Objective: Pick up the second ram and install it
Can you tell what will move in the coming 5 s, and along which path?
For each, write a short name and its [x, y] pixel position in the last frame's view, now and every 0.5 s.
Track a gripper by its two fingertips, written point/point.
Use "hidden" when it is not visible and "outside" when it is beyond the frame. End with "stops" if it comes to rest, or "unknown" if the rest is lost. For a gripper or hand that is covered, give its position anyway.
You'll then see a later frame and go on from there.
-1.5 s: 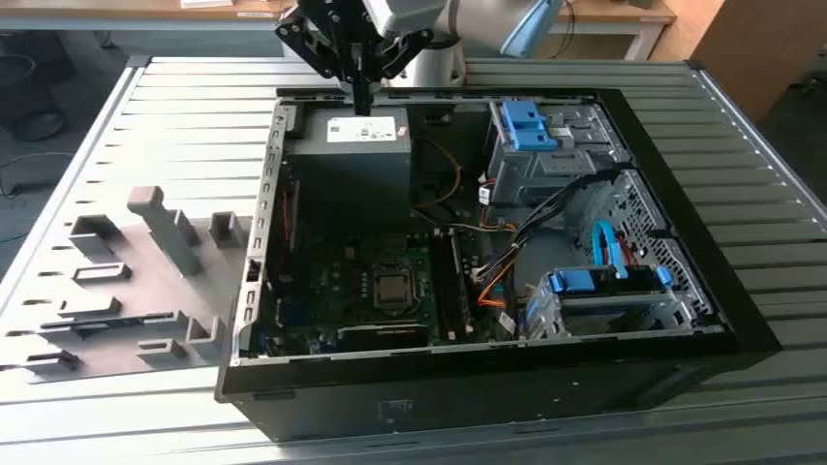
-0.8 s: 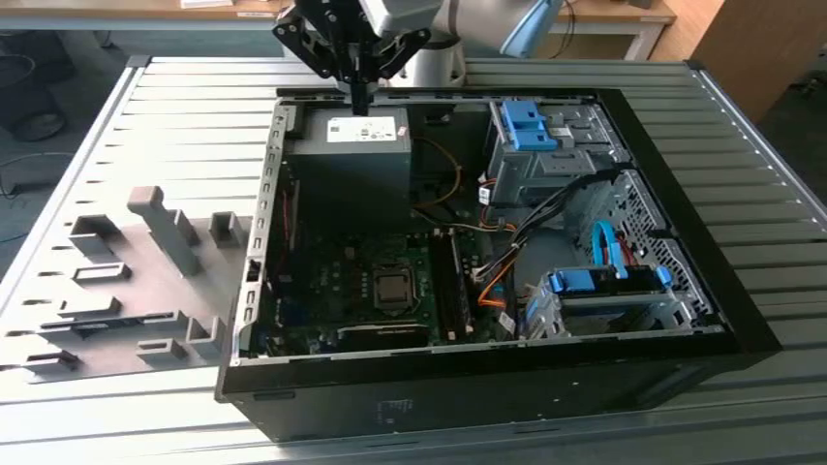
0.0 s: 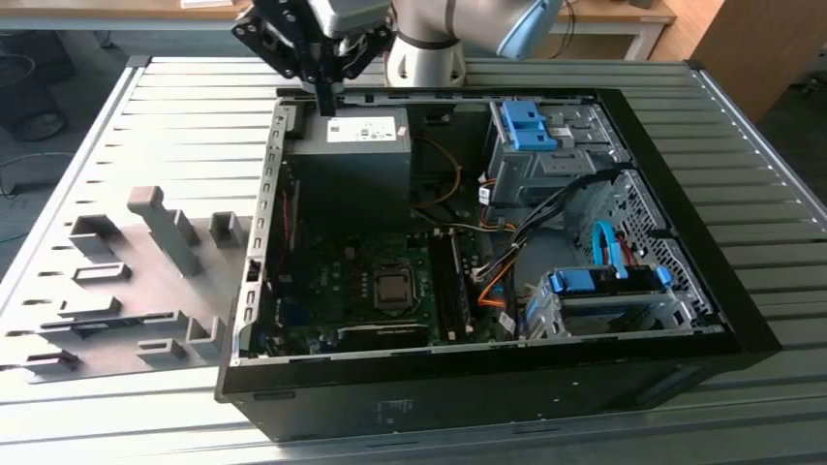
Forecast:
gripper: [329, 116]/[328, 116] [309, 117]/[309, 118] [296, 118]/[295, 118] [284, 119]/[284, 119] [274, 119]/[274, 119] [262, 120]/[262, 120] [251, 121]/[251, 121] [237, 121]/[237, 121] [226, 122]/[226, 122] [215, 123]/[214, 123] [204, 123]/[203, 123]

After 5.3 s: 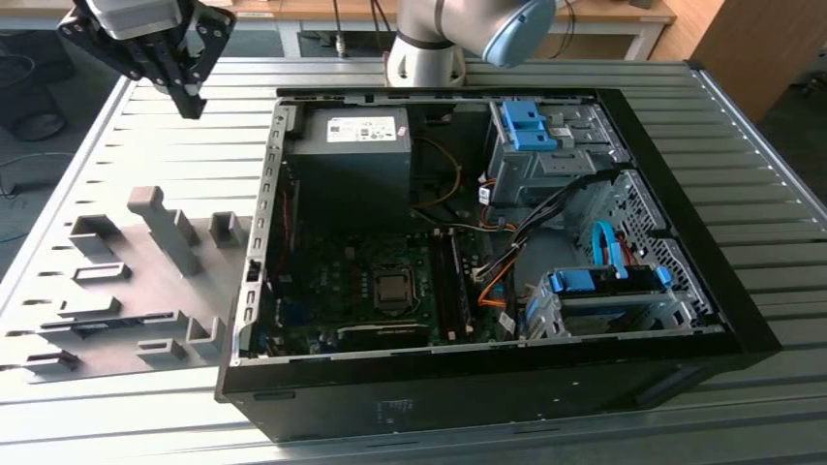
gripper: [198, 124]/[197, 124] [187, 124]/[186, 124] [175, 125]/[174, 125] [159, 126]/[158, 126] [138, 127]/[137, 127] [121, 129]/[120, 129] [106, 130]/[105, 130] [96, 130]/[95, 130] [89, 131]/[88, 131] stops

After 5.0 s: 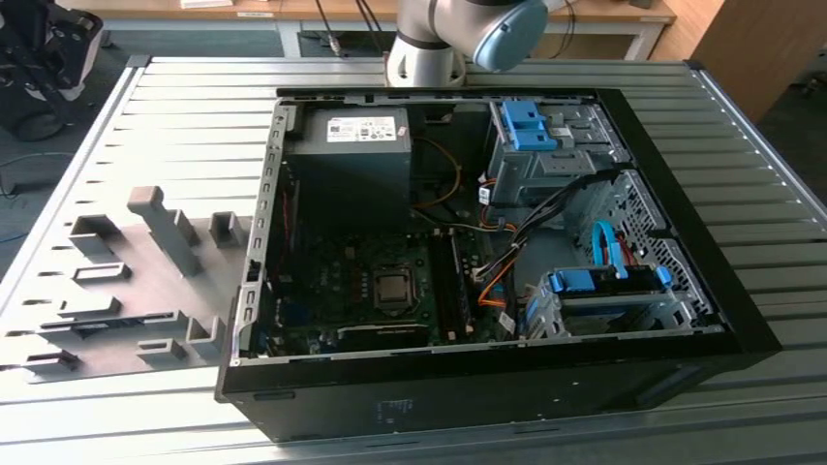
gripper: [88, 132]/[87, 132] [84, 137]/[83, 137] [80, 141]/[79, 141] [77, 143]/[77, 143] [74, 146]/[74, 146] [71, 149]/[70, 149] [71, 154]/[70, 154] [70, 159]/[70, 159] [70, 163]/[69, 163] [69, 166]/[68, 166] [69, 170]/[69, 170]

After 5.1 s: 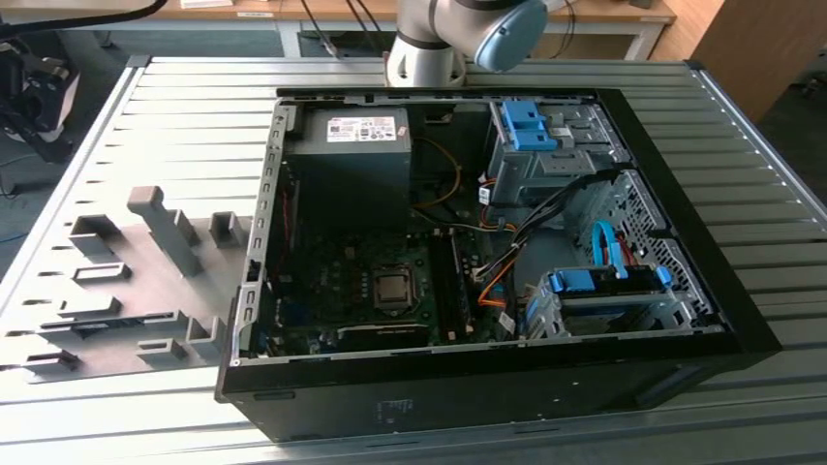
gripper: [69, 171]/[69, 171] [69, 174]/[68, 174] [69, 176]/[68, 176] [68, 178]/[68, 178] [68, 180]/[67, 180] [68, 183]/[67, 183] [69, 185]/[69, 185] [70, 188]/[69, 188] stops

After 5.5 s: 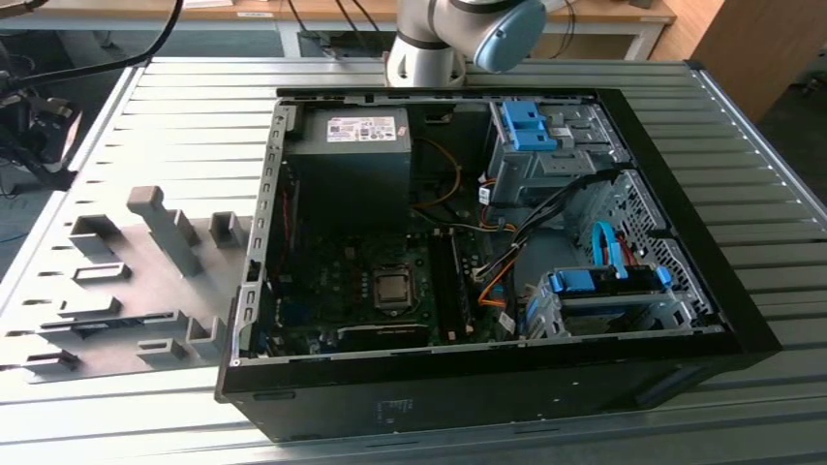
gripper: [73, 198]/[72, 198] [74, 202]/[73, 202] [71, 211]/[71, 211] [71, 218]/[71, 218] [73, 222]/[73, 222] [73, 226]/[73, 226] [73, 231]/[73, 231] [73, 235]/[73, 235] [73, 239]/[73, 239] [73, 244]/[73, 244] [73, 250]/[72, 250]

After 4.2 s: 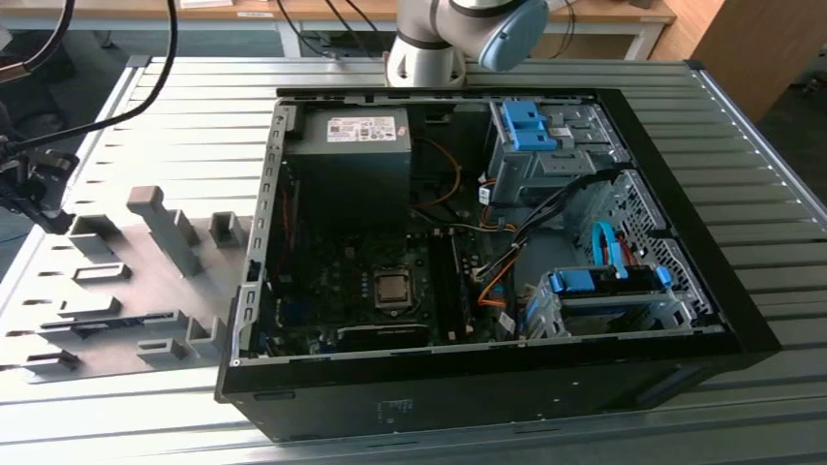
gripper: [73, 240]/[73, 240] [73, 246]/[73, 246] [73, 253]/[72, 253] [75, 261]/[74, 262] [77, 273]/[76, 273] [86, 281]/[85, 281] [95, 286]/[95, 286] [105, 290]/[104, 290] [109, 295]/[108, 295] [111, 302]/[111, 302] [113, 312]/[112, 313]

